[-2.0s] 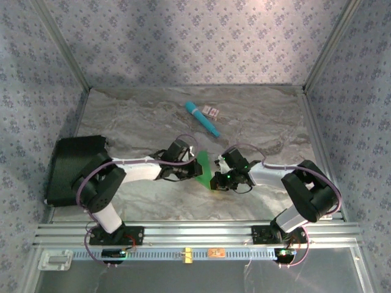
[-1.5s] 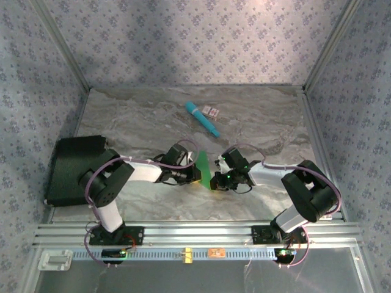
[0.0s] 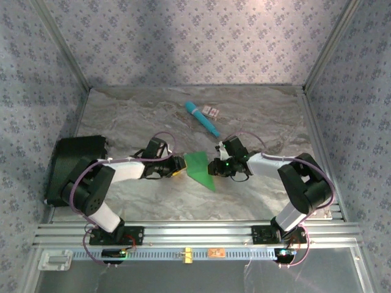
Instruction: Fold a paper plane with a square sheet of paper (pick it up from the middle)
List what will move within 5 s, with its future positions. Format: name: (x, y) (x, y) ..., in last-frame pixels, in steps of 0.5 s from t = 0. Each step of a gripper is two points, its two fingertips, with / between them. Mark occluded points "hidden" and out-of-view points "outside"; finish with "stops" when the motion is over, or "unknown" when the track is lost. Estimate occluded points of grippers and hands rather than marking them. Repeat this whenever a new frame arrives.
robot's left gripper: (180, 170)/(186, 167) (182, 168)/(188, 165) (183, 167)/(190, 162) (186, 165)/(191, 161) (191, 161)/(193, 160) (192, 160)/(194, 158) (193, 159)/(194, 158) stops
robot's right gripper: (208, 172)/(211, 172) (209, 171)/(210, 171) (210, 169)/(211, 169) (211, 168)/(212, 168) (211, 168)/(213, 168) (213, 167)/(221, 166) (206, 180)/(213, 174) (204, 181)/(209, 174) (206, 180)/(210, 175) stops

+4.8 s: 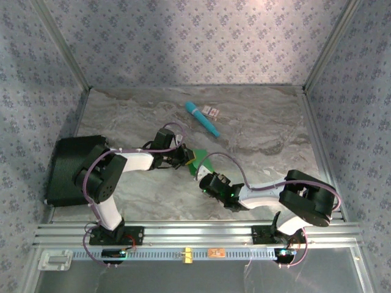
robot's left gripper: (195, 159)/(196, 158) (195, 158)/(196, 157) (188, 158)/(195, 151) (184, 157)/(192, 150) (184, 157)/(191, 151) (185, 157)/(191, 152) (186, 157)/(190, 154) (188, 158)/(191, 155) (193, 161)/(196, 159) (200, 164)/(202, 162) (202, 163)/(204, 162)

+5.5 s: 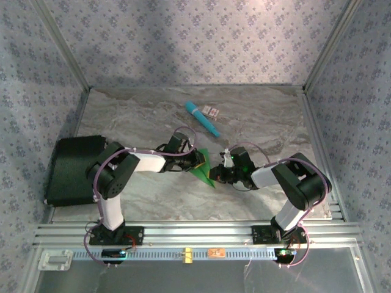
robot's right gripper: (208, 176)/(208, 176) (208, 176)/(208, 176) (209, 176)/(209, 176) (212, 180)/(213, 181) (214, 183)/(215, 183) (216, 184)/(218, 185) (217, 185)/(218, 185) (218, 186)/(219, 186) (220, 188)/(220, 189) (222, 187)/(222, 187) (208, 177)/(208, 177)

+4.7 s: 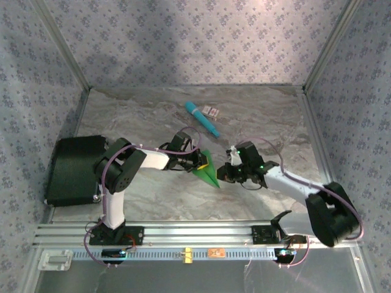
robot's right gripper: (216, 177)/(216, 177) (207, 176)/(207, 176) (210, 181)/(210, 181) (215, 183)/(215, 183) (220, 188)/(220, 188) (222, 186)/(222, 186) (206, 174)/(206, 174) (207, 175)/(208, 175) (210, 177)/(210, 177) stops

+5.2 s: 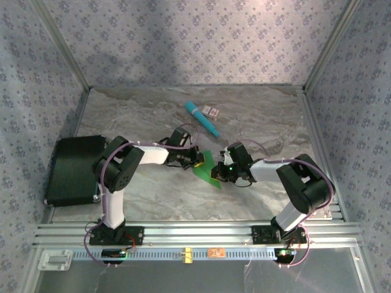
robot's left gripper: (204, 162)/(204, 162) (199, 156)/(200, 156) (191, 150)/(192, 150) (195, 148)/(197, 147) (206, 164)/(207, 163) stops
robot's right gripper: (211, 177)/(211, 177) (211, 177)/(211, 177) (211, 177)/(211, 177) (212, 177)/(212, 177) (213, 177)/(213, 177) (207, 170)/(207, 171) (211, 176)/(211, 176) (218, 183)/(218, 183) (225, 191)/(225, 191) (226, 186)/(227, 187) (228, 180)/(231, 182)

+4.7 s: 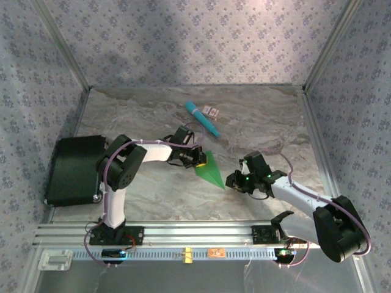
robot's right gripper: (226, 184)/(229, 185) (228, 179)/(232, 181) (228, 183)/(234, 186) (229, 188)/(236, 191) (229, 185)/(235, 189) (220, 184)/(226, 188) (215, 182)/(221, 186) (214, 184)/(220, 188) (213, 181)/(217, 184) (212, 177)/(216, 180) (212, 177)/(214, 178)

